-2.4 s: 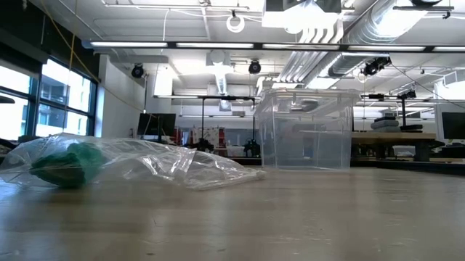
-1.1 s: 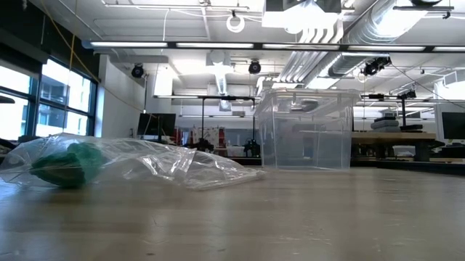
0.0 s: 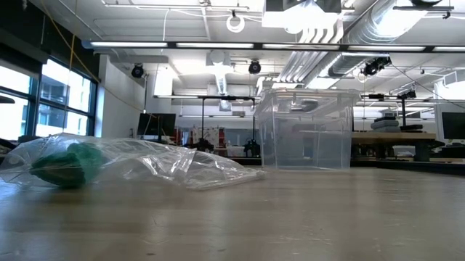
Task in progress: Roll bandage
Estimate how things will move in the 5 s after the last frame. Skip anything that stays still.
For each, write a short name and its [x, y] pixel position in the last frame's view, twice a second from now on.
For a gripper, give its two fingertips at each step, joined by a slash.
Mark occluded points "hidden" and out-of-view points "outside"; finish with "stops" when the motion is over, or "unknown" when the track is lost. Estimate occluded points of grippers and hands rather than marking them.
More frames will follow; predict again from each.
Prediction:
green bandage roll: hidden hidden hidden hidden hidden hidden hidden [275, 88] [330, 100] [357, 44] [359, 18]
robot's left gripper: outside outside outside outside outside outside outside [222, 107]/[223, 105] [283, 79]/[284, 77] [292, 0]/outside outside
robot's right gripper: outside outside outside outside outside outside outside [375, 79]/[354, 94] outside/[356, 17] [345, 17]/[312, 54] outside/[325, 10]

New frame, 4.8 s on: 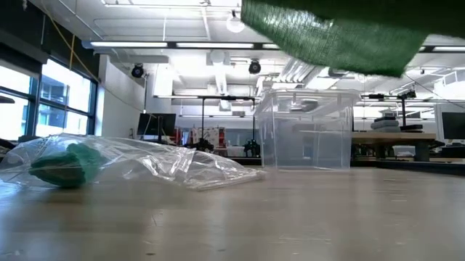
green bandage roll: [352, 15] [368, 24] [367, 56] [356, 93] [367, 81] [365, 40] [369, 42] [346, 110] [327, 155] [314, 170] [343, 178]
robot's left gripper: outside outside [196, 89]/[194, 92] [282, 36]/[300, 23] [303, 55]/[333, 23] [304, 29]/outside [312, 16]/outside [293, 69]/[294, 77] [291, 107]/[282, 142] [264, 56]/[256, 97] [214, 37]/[221, 46]
robot's right gripper: outside/[314, 25] outside [365, 79]/[354, 80] [340, 113]/[332, 109] [350, 98]/[341, 96] [341, 53]/[333, 55] [345, 51]/[334, 55] [425, 51]/[388, 65] [419, 61]/[373, 89] [309, 144]/[305, 157] [385, 137]/[358, 158]

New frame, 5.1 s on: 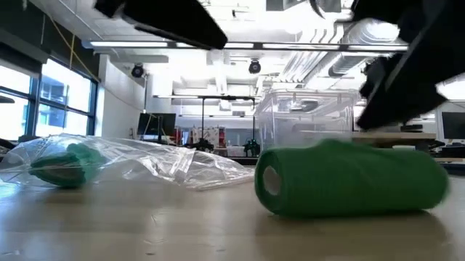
green bandage roll: [352, 180] [348, 178] [370, 176] [377, 177] [379, 179] stops
empty clear zip bag: [203, 168] [203, 168] [202, 169] [210, 170] [219, 171] [225, 171] [226, 171] [234, 157] [252, 124] [280, 106] [286, 106]
clear bag with green contents: [91, 162] [91, 162] [58, 159] [50, 159] stops
robot's left gripper: [213, 33]/[224, 33] [184, 127]/[192, 127] [110, 122]/[109, 132] [213, 170]/[223, 180] [219, 160]/[220, 160] [252, 97]/[252, 97] [224, 174]/[223, 183] [221, 166]/[221, 167] [247, 69]/[247, 69] [281, 38]/[281, 38] [292, 30]/[292, 30]
robot's right gripper: [386, 108]/[357, 133] [345, 166]/[329, 171] [378, 76]/[346, 100] [356, 79]/[339, 96] [437, 28]/[394, 62] [341, 19]/[323, 41] [358, 8]/[336, 36] outside/[347, 31] outside/[348, 12] [334, 30]/[308, 19] [342, 54]/[317, 41]

